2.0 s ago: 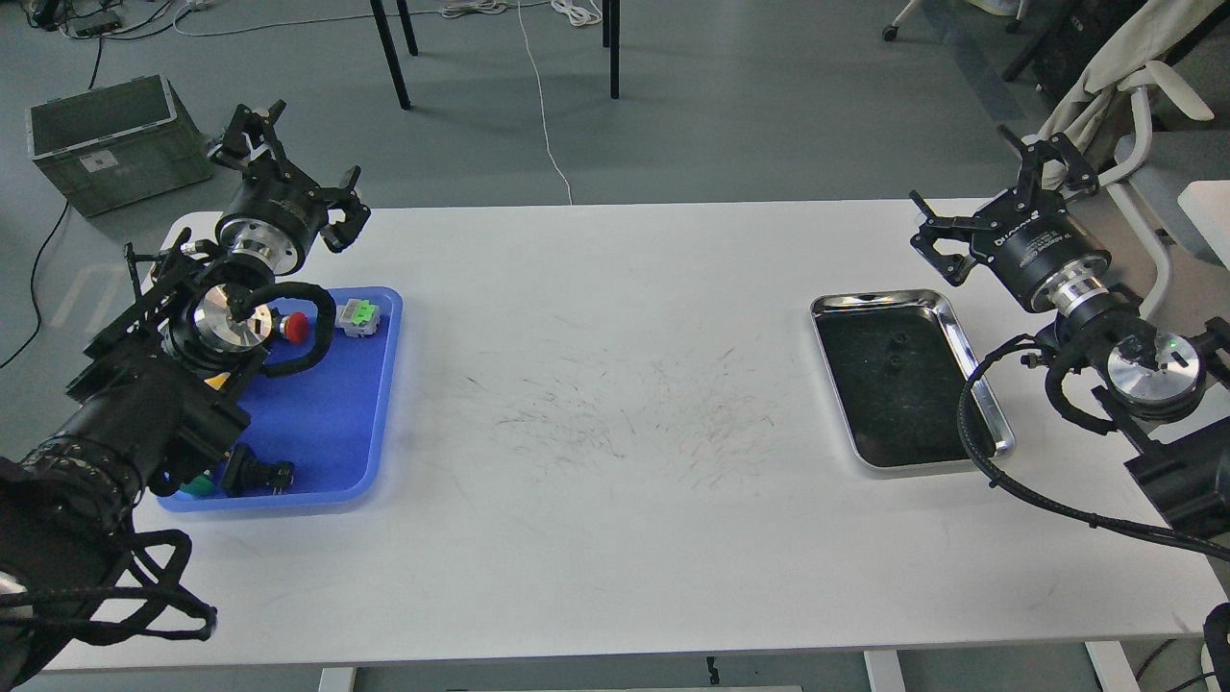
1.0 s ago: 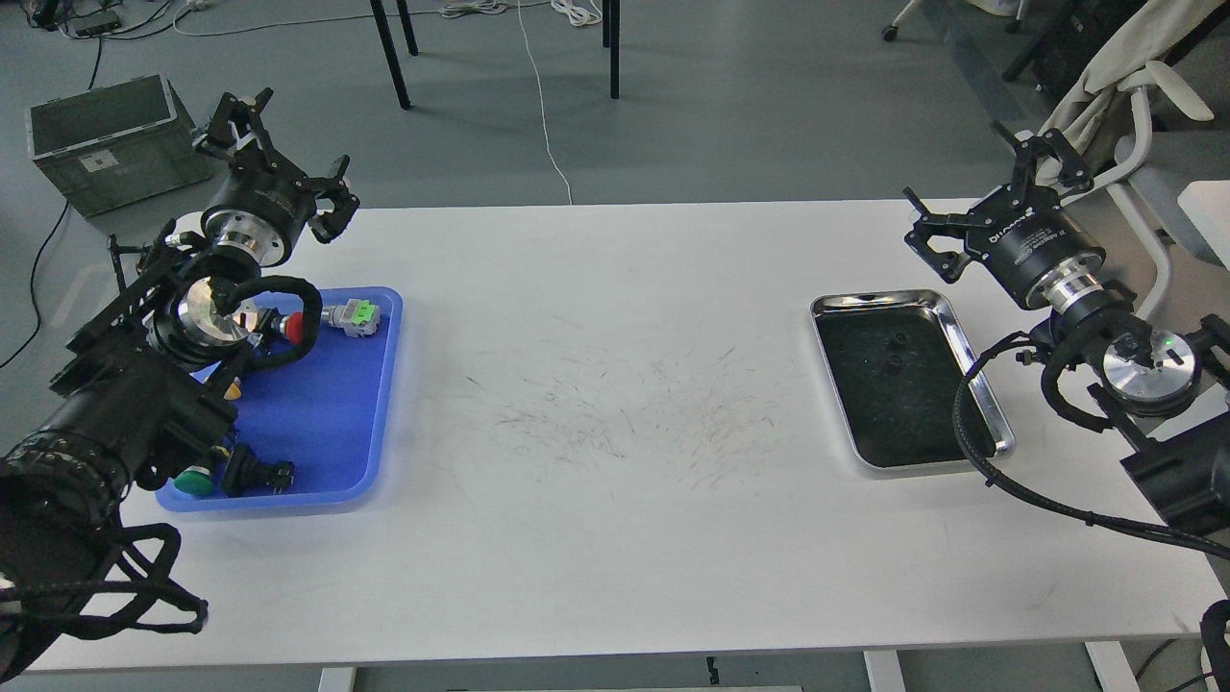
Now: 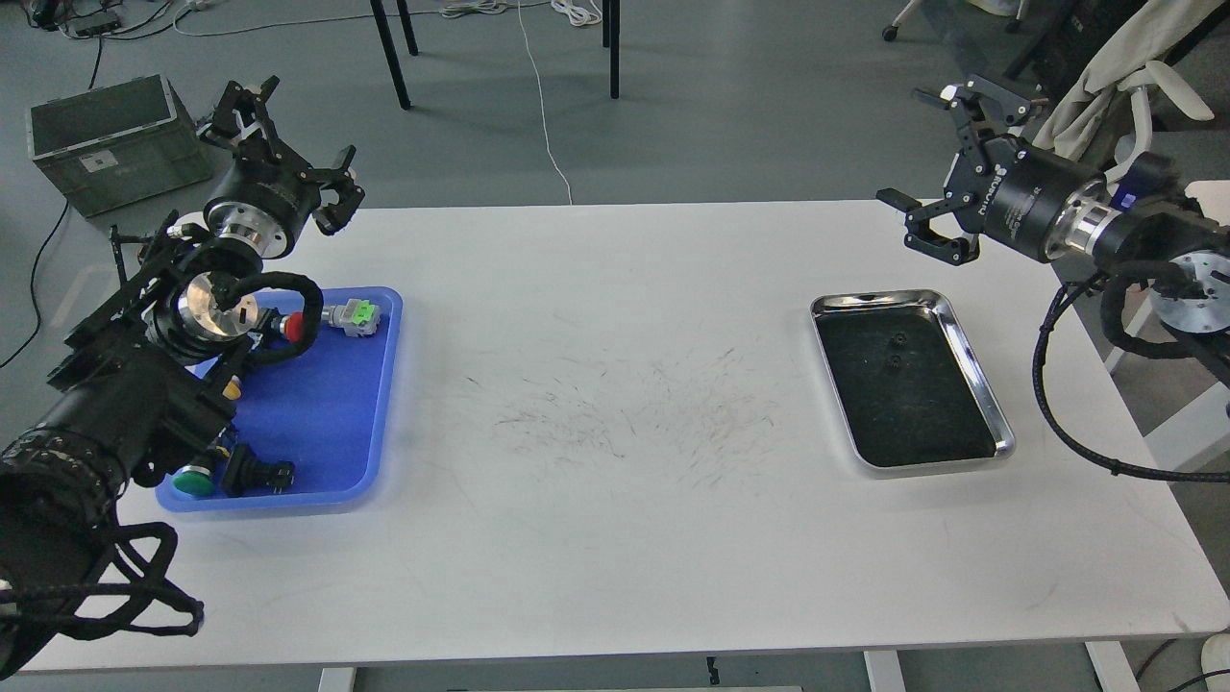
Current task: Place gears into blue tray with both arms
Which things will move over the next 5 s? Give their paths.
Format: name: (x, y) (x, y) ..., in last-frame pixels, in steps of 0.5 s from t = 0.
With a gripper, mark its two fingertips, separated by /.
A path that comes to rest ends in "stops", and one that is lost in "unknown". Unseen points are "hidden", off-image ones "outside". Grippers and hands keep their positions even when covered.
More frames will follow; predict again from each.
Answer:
small black gear: (898, 340) (898, 340) (898, 340) hidden hidden hidden hidden (561, 277) (558, 413) (543, 446) (557, 454)
robot's left gripper: (278, 88)/(350, 148) (276, 84)/(348, 145) (264, 84)/(337, 145) (265, 85)/(338, 145) (265, 88)/(337, 149) (266, 89)/(338, 149) (265, 86)/(337, 146) (255, 81)/(329, 142) (251, 79)/(325, 140) stops
robot's right gripper: (931, 93)/(891, 184) (901, 267)/(975, 279) (895, 321)/(964, 323) (872, 333)/(933, 335) (886, 347)/(920, 348) (903, 346)/(905, 346) (808, 178)/(810, 178) (566, 275)/(568, 276) (565, 432)/(568, 434) (545, 409)/(590, 430) (542, 232)/(579, 277)

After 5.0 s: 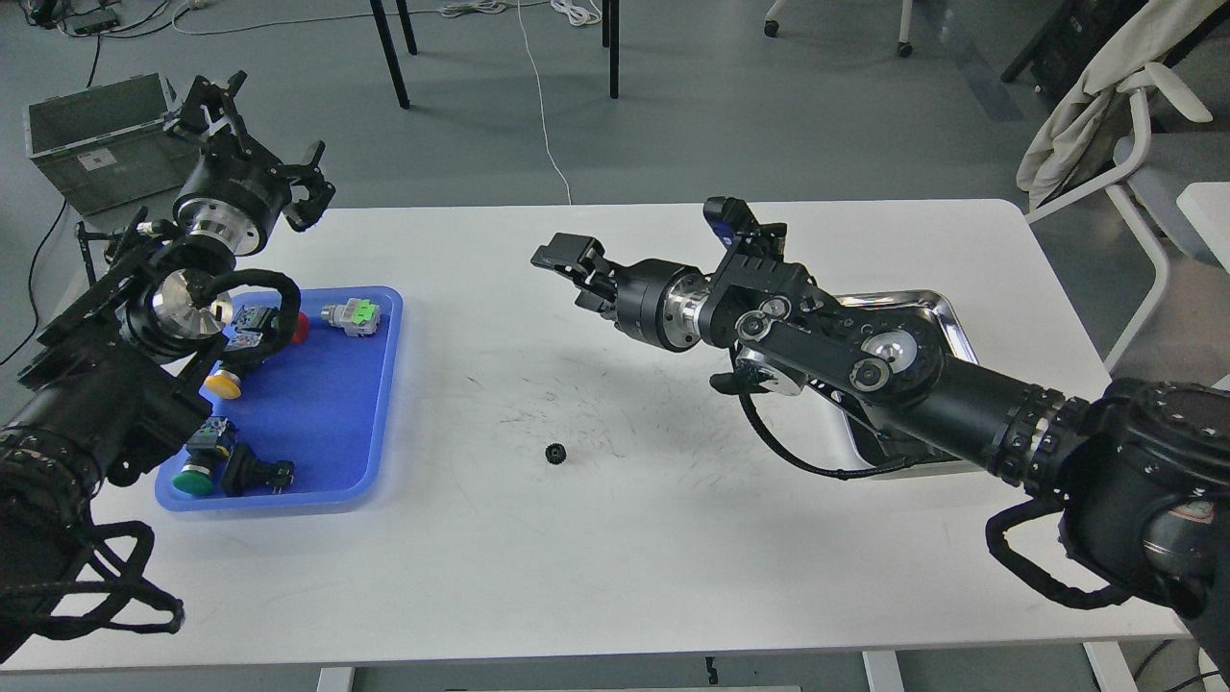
robot's left gripper: (244, 81)/(318, 143) (260, 47)/(326, 119) (308, 33)/(367, 109) (565, 237)/(530, 281) (612, 448)/(564, 401) (581, 454)/(554, 426) (554, 441)/(552, 439) (432, 292)/(430, 290) (308, 357)/(303, 356) (317, 382)/(276, 375) (307, 228)/(242, 236)
robot's right gripper: (542, 238)/(579, 282) (824, 26)/(779, 102) (1072, 76)/(994, 148) (1090, 97)/(1010, 165) (1095, 158)/(1019, 218) (1087, 169)/(1011, 229) (1085, 168)/(1008, 230) (1089, 166)/(1008, 231) (1083, 168)/(1003, 232) (1082, 167)/(1002, 231) (1083, 158)/(1002, 223)

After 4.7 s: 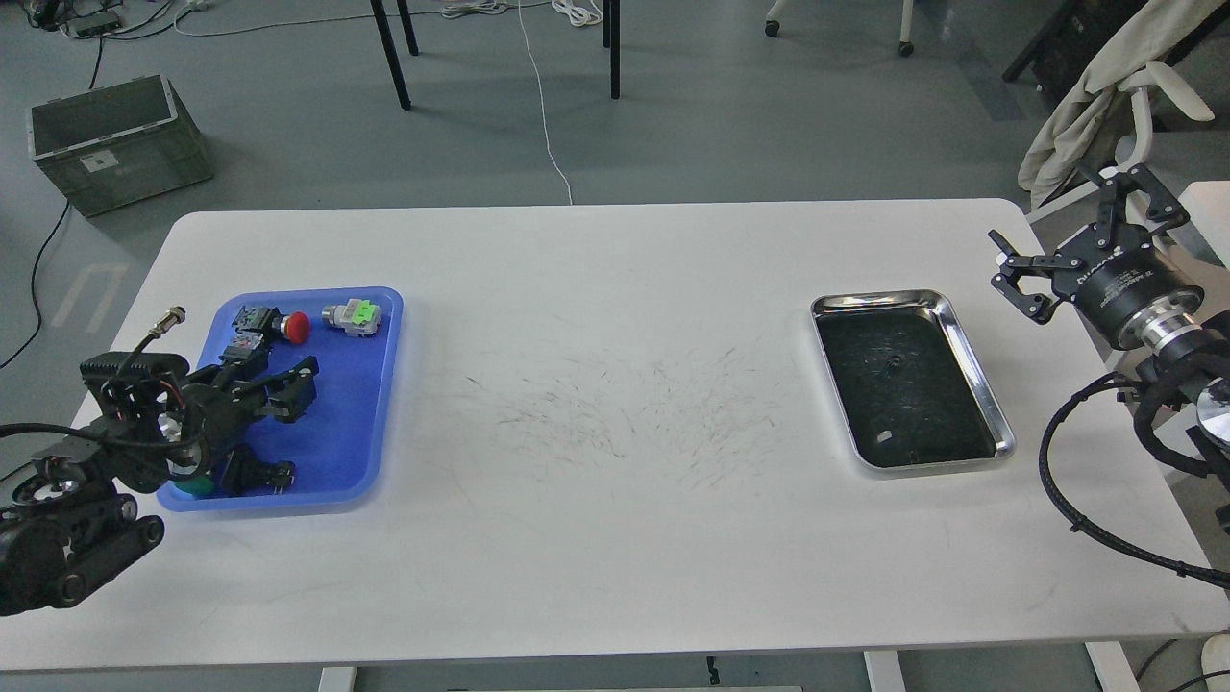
robot's left gripper: (324, 361)/(259, 357) (202, 71)/(183, 134) (240, 65)/(304, 138) (227, 61)/(304, 125) (222, 62)/(298, 126) (222, 61)/(299, 126) (221, 61)/(298, 125) (222, 65)/(299, 129) (219, 62)/(296, 126) stops
robot's right gripper: (1083, 167)/(1003, 231) (1077, 155)/(997, 220) (945, 116)/(904, 206) (997, 329)/(1072, 342) (933, 365)/(1004, 375) (881, 353)/(946, 357) (884, 360)/(922, 361) (905, 364)/(906, 364) (842, 190)/(844, 190) (529, 291)/(530, 292) (570, 360)/(573, 361)

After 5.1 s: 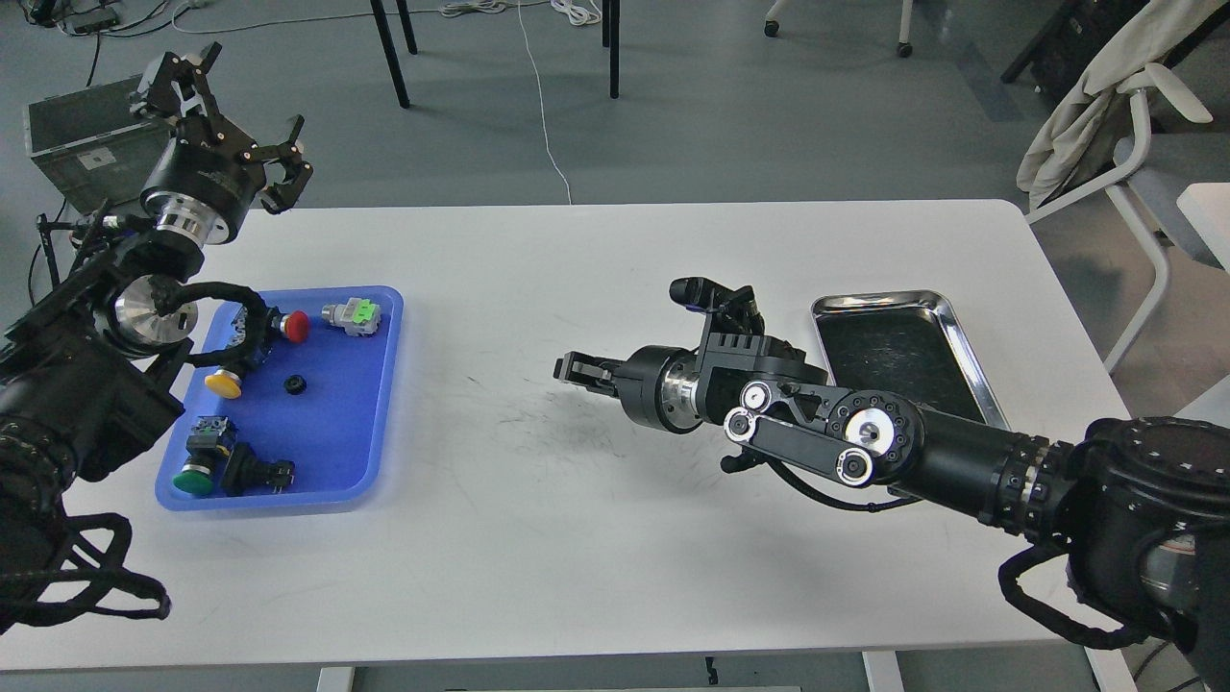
small black gear: hidden hidden (559, 436) (559, 436) (559, 436) (559, 436) (559, 436) (559, 436) (546, 403) hidden hidden
robot's left gripper: (221, 53)/(299, 117) (220, 52)/(298, 117) (221, 55)/(298, 120) (371, 17)/(398, 102) (590, 273)/(538, 273) (606, 431)/(557, 372) (590, 438)/(550, 399) (578, 441)/(566, 430) (562, 418)/(560, 416) (365, 244)/(362, 243) (330, 405)/(327, 404)
robot's right gripper: (563, 380)/(567, 381) (542, 422)/(579, 430) (546, 303)/(600, 332) (688, 89)/(683, 170) (1011, 78)/(938, 147) (1079, 178)/(1000, 230) (1074, 185)/(997, 237) (1075, 184)/(997, 236) (1076, 182)/(998, 234) (1079, 172)/(1000, 225) (1083, 169)/(1004, 223)

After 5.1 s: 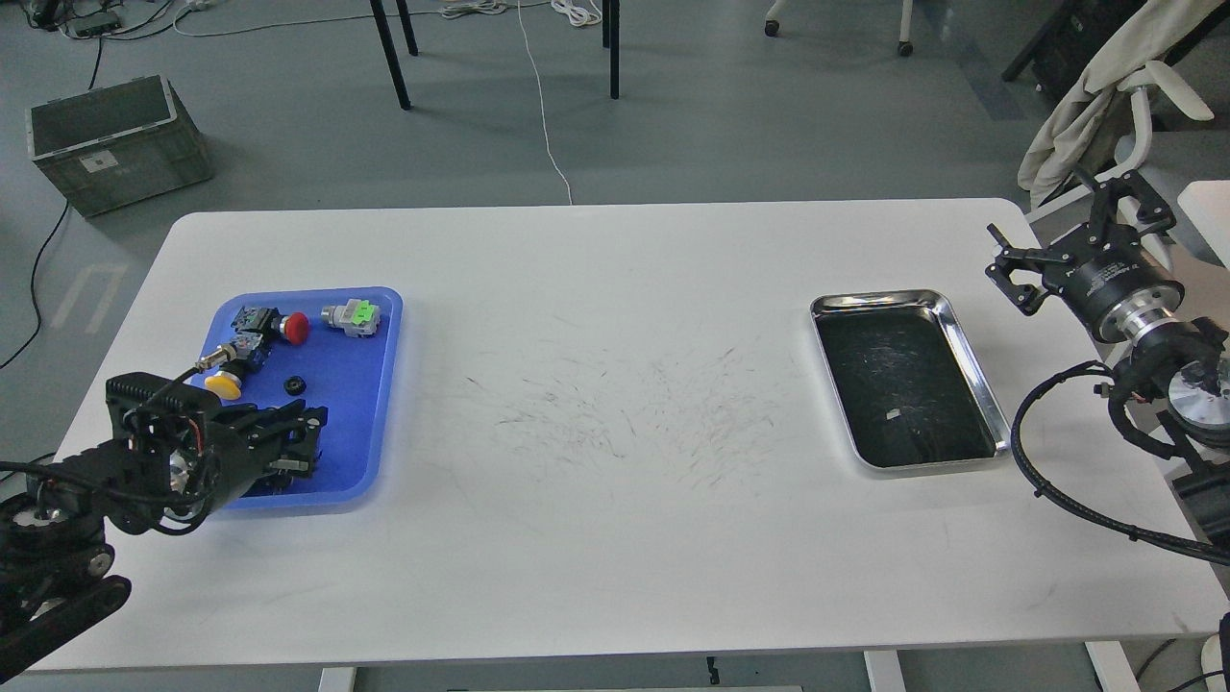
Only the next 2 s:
robot's left gripper: (325, 409)/(321, 408) (320, 420)/(255, 403) (313, 270)/(240, 268) outside/(180, 84) (276, 106)/(330, 176)
robot's right gripper: (1081, 170)/(1002, 224) (1073, 176)/(996, 230) (1075, 159)/(995, 216) (1049, 39)/(960, 108) (1005, 133)/(923, 190)

